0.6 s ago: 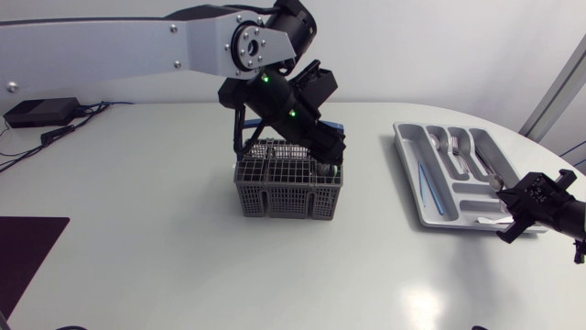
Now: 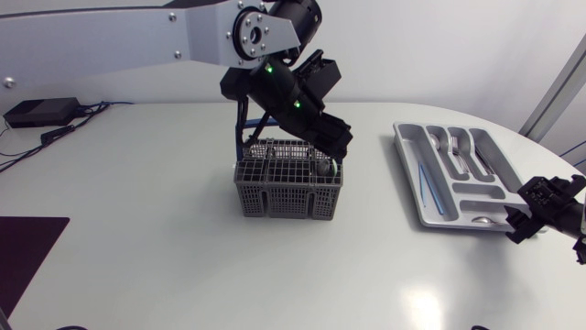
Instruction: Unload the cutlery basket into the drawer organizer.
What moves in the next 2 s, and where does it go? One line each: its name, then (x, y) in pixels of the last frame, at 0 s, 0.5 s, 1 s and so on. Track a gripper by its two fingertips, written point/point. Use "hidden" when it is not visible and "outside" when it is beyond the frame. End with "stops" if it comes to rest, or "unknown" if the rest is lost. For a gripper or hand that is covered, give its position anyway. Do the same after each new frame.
robot's left gripper: (322, 151)/(345, 164) (326, 153)/(355, 164) (327, 169)/(351, 178) (330, 165)/(348, 173) (333, 173)/(339, 176)
robot's right gripper: (503, 210)/(525, 192) (512, 196)/(550, 172) (498, 202)/(536, 179) (496, 205)/(534, 182) (494, 208)/(531, 185)

